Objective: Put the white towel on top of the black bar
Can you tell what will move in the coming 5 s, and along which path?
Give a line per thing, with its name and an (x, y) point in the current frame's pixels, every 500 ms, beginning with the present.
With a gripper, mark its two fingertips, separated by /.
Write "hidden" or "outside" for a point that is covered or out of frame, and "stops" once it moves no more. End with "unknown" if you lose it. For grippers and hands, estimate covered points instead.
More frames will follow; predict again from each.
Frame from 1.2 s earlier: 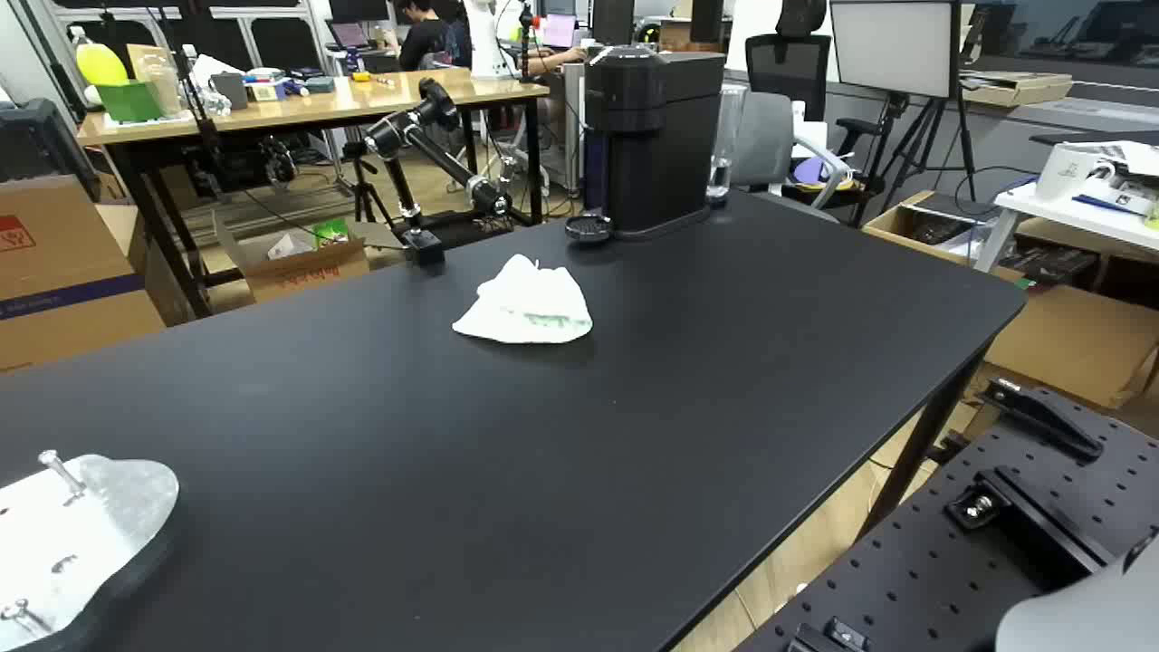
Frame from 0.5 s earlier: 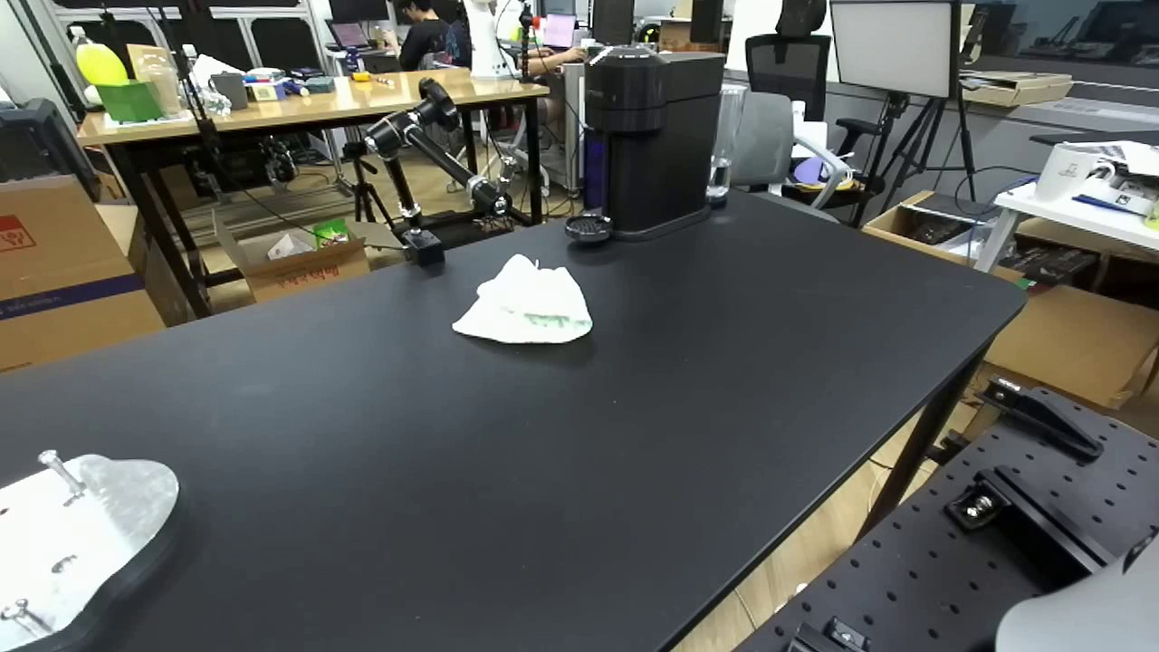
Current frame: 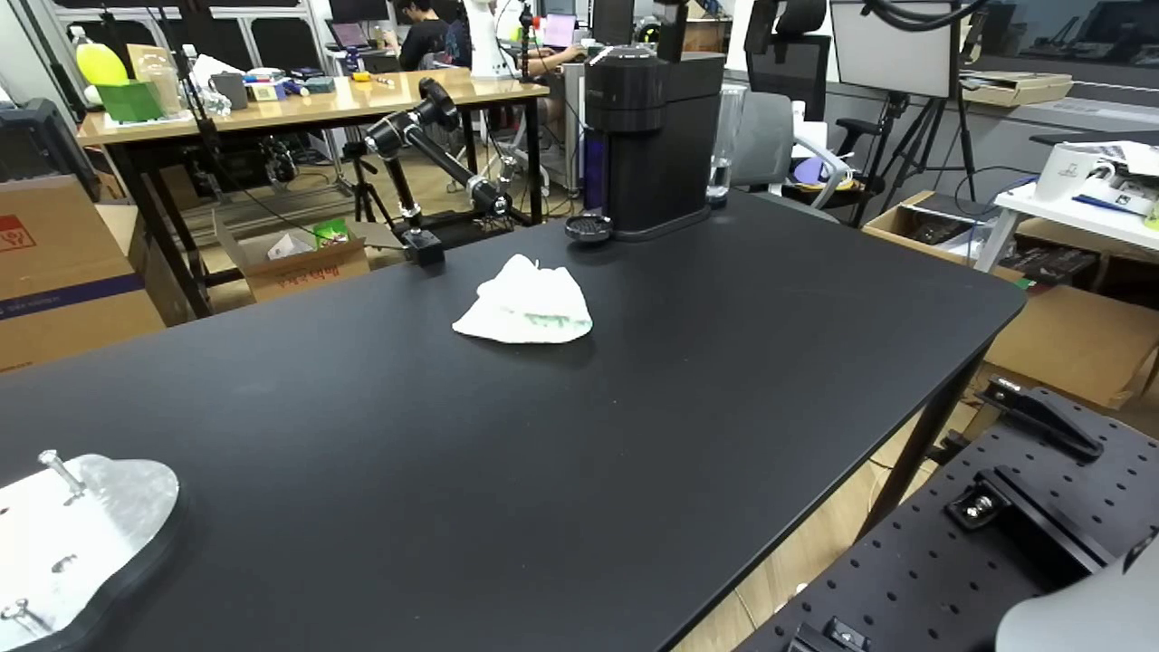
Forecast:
white towel with green pattern: (527, 304) (527, 304) (527, 304) (527, 304) (527, 304) (527, 304) (527, 304) (527, 304) (528, 300) (533, 285) (530, 245)
black robot gripper: (668, 60)/(753, 53) (643, 160)/(705, 140) (616, 196)/(664, 160) (587, 223)/(617, 184) (566, 268)/(575, 226) (561, 290)/(559, 253) (557, 305)/(552, 274) (561, 317)/(555, 295) (564, 315)/(559, 299) (567, 274)/(561, 261) (557, 208)/(552, 197)

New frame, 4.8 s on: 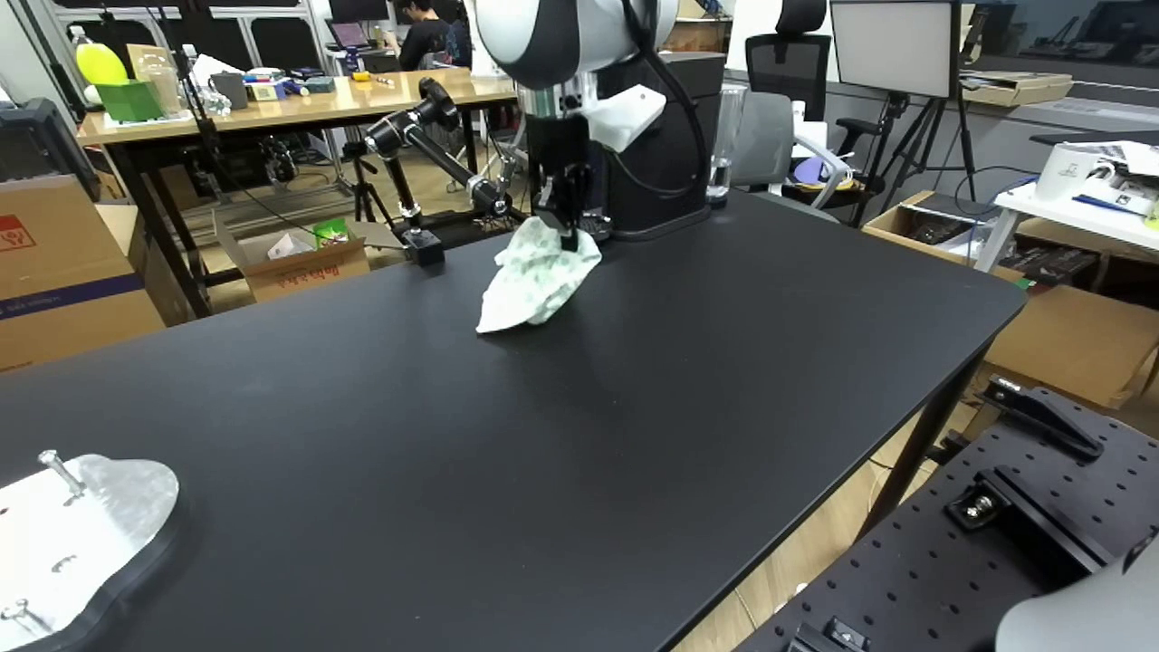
white towel with green pattern: (536, 275) (521, 199) (490, 130) (471, 107) (487, 158) (500, 196) (505, 209) (505, 209) (505, 208) (508, 215) (508, 220)
black robot gripper: (569, 250)/(563, 237) (539, 145)/(536, 135) (491, 66)/(493, 59) (462, 45)/(467, 37) (473, 101)/(477, 92) (487, 152)/(490, 142) (490, 178)/(494, 167) (488, 191)/(493, 181) (486, 199)/(491, 188) (475, 200)/(494, 188) (434, 181)/(481, 162)

